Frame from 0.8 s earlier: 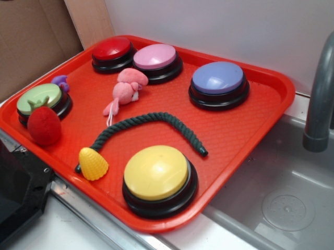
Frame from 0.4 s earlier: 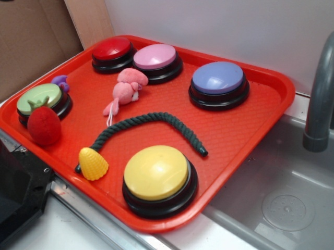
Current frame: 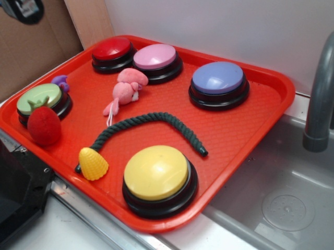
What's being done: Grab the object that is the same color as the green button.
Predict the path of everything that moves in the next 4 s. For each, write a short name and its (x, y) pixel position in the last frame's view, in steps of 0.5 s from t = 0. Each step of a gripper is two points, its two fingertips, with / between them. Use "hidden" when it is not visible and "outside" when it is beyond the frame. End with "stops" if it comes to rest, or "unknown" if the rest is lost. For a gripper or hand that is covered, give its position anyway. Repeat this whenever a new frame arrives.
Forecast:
dark green rope: (145, 120) (145, 120) (145, 120) (145, 120) (145, 120) (146, 120) (150, 118) (126, 87) (94, 23)
robot's right gripper: (19, 7)/(40, 21) (96, 29)/(102, 55) (143, 66)/(145, 93) (168, 101)/(165, 128) (172, 107)/(171, 135) (169, 113)/(170, 130) (167, 116)/(168, 125) (145, 94)/(147, 100) (104, 19)/(111, 22)

